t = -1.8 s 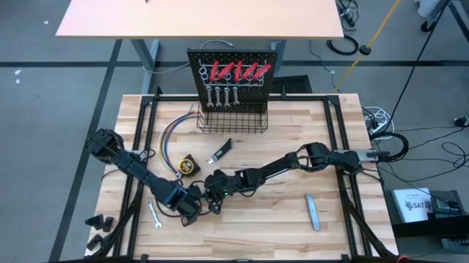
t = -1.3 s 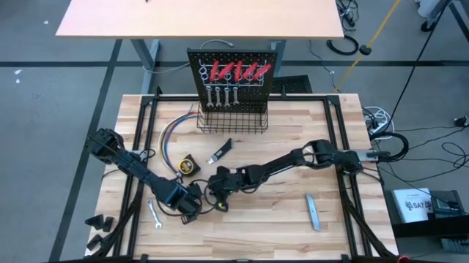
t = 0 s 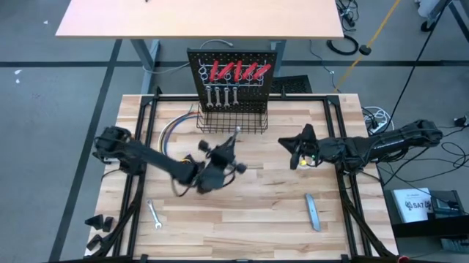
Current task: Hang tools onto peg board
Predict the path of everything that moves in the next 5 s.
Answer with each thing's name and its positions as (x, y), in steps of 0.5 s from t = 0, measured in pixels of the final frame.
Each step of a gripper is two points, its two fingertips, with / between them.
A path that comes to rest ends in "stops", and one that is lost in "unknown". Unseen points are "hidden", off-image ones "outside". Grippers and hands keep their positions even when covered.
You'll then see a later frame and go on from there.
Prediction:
silver combination wrench: (234, 137) (240, 112) (243, 104) (243, 100) (243, 98) stops
robot's left gripper: (233, 137)/(234, 138) (239, 114)/(241, 115) (242, 109)/(244, 109) (243, 106)/(244, 107) (242, 104)/(244, 105) (242, 103)/(243, 103) (241, 109)/(246, 112) (242, 133)/(247, 139) (194, 175)/(197, 182) (156, 203)/(159, 210) (150, 202)/(150, 209)
robot's right gripper: (278, 140)/(279, 140) (278, 140)/(278, 139) (278, 139)/(278, 139) (278, 139)/(278, 138) (278, 138)/(278, 138) (277, 138)/(278, 137) (277, 139)/(277, 138) (277, 139)/(277, 138) (276, 140)/(277, 139) (270, 151)/(270, 151) (264, 157)/(265, 156)

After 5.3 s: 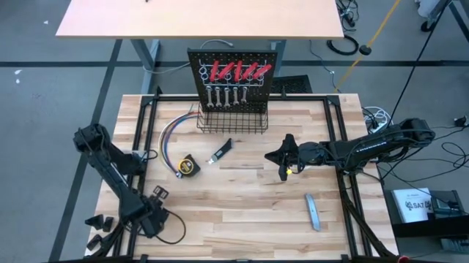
small silver combination wrench: hidden hidden hidden hidden hidden (208, 201) (204, 198) (206, 194) (210, 190) (215, 186) (217, 184)
robot's left gripper: (154, 207)/(149, 213) (159, 203)/(154, 208) (168, 204)/(167, 205) (198, 200)/(198, 201) (200, 200)/(200, 200) (206, 187)/(204, 191) (200, 187)/(197, 191) (200, 190)/(199, 192) (202, 191)/(201, 192) (208, 188)/(207, 189) (213, 180)/(213, 181)
robot's right gripper: (264, 156)/(265, 156) (264, 156)/(264, 156) (264, 156)/(264, 155) (263, 157)/(263, 156) (255, 166)/(255, 165) (254, 165)/(254, 164) (254, 165)/(254, 164) (253, 165)/(254, 164) (253, 165)/(254, 164) (253, 168)/(253, 166) (243, 180)/(244, 169)

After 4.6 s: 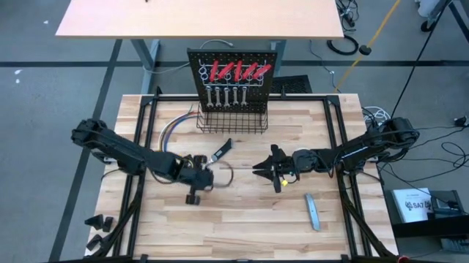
small silver combination wrench: (215, 186) (218, 183) (220, 181) (221, 180) (220, 181) (220, 181) (220, 181) (224, 177) (243, 160) (261, 144) (257, 145)
robot's left gripper: (210, 183)/(210, 184) (213, 179)/(213, 180) (213, 180)/(213, 181) (210, 180)/(210, 181) (209, 182)/(209, 183) (210, 182)/(209, 183) (208, 182)/(208, 183) (210, 177)/(210, 181) (200, 174)/(200, 181) (218, 159)/(218, 166) (239, 155)/(240, 162)
robot's right gripper: (253, 171)/(253, 168) (240, 184)/(240, 172) (229, 188)/(229, 178) (229, 180)/(229, 180) (230, 182)/(230, 181) (229, 183)/(230, 175) (229, 182)/(230, 176) (231, 180)/(231, 180) (238, 172)/(238, 172) (265, 149)/(265, 149) (249, 157)/(249, 156)

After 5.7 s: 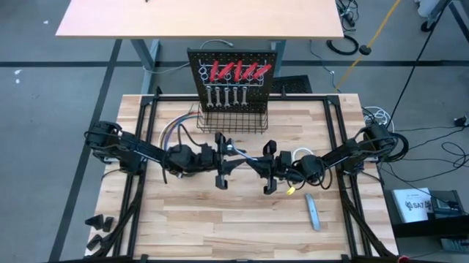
small silver combination wrench: (243, 154) (243, 155) (243, 156) (240, 152) (234, 144) (239, 146) (244, 144) (248, 137) (255, 128) (258, 112) (257, 107)
robot's left gripper: (246, 152)/(246, 159) (249, 154)/(249, 159) (249, 156)/(249, 157) (248, 153)/(248, 154) (241, 144)/(241, 144) (247, 150)/(247, 150) (247, 145)/(247, 145) (246, 144)/(246, 145) (255, 137)/(255, 137) (260, 115)/(261, 115) (256, 108)/(257, 108)
robot's right gripper: (247, 160)/(247, 160) (247, 160)/(247, 160) (247, 161)/(247, 161) (246, 164)/(246, 158) (248, 160)/(250, 153) (251, 149)/(251, 149) (249, 149)/(249, 149) (255, 143)/(255, 143) (271, 137)/(271, 137) stops

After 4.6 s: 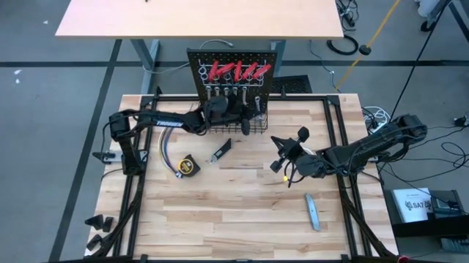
robot's left gripper: (260, 113)/(260, 113) (256, 106)/(256, 107) (255, 105)/(255, 105) (255, 105)/(255, 105) (256, 104)/(257, 105) (258, 107)/(258, 107) (258, 105)/(258, 105) (254, 102)/(254, 102) (252, 104)/(254, 105) (249, 111)/(252, 113) (245, 119)/(248, 122)

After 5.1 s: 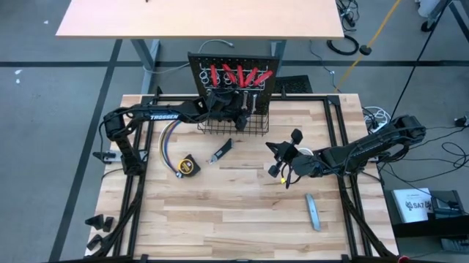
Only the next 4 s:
small silver combination wrench: (254, 104) (255, 106) (256, 102) (258, 113) (259, 122) hidden hidden hidden hidden
robot's left gripper: (245, 119)/(248, 122) (244, 118)/(246, 121) (244, 112)/(247, 116) (246, 119)/(248, 123) (245, 133)/(246, 137) (248, 131)/(250, 136) (258, 116)/(260, 121) (260, 112)/(262, 117) (261, 114)/(263, 118)
robot's right gripper: (266, 143)/(266, 143) (266, 143)/(266, 143) (265, 143)/(265, 143) (265, 143)/(265, 143) (265, 143)/(265, 143) (271, 141)/(271, 141) (290, 134)/(290, 134) (292, 127)/(292, 127) (291, 126)/(291, 126)

